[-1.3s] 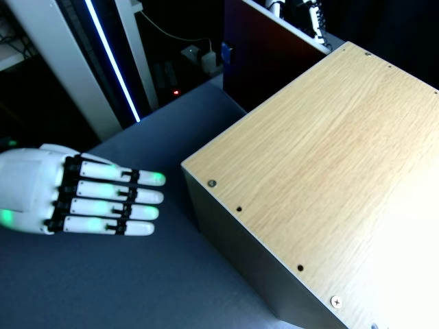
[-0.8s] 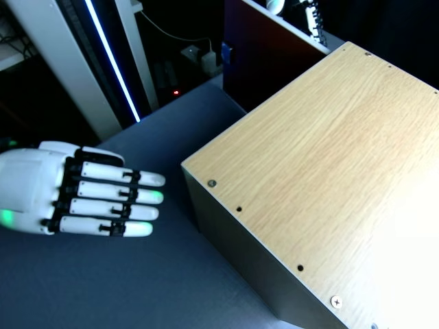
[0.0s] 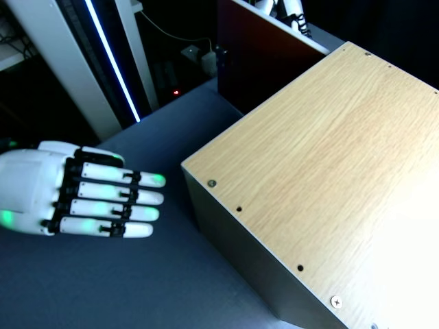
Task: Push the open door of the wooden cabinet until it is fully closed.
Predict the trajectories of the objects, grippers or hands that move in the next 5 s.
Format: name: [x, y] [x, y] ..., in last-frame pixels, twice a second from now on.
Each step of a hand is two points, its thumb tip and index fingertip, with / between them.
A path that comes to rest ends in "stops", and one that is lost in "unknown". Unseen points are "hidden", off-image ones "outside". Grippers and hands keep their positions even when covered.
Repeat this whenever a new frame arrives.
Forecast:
reddish-brown cabinet door: [265, 71] [261, 74] [254, 79] [249, 88] [243, 97] [239, 108] [243, 125] [248, 140] hidden hidden hidden
right robot hand: [261, 16]/[299, 43] [257, 23]/[292, 48] [251, 29]/[285, 54] [242, 38]/[275, 64] [233, 47]/[263, 74] [223, 56]/[251, 84] [216, 68]/[242, 96] [220, 78]/[247, 107] [223, 77]/[256, 106] [223, 52]/[247, 95] [253, 22]/[292, 75]

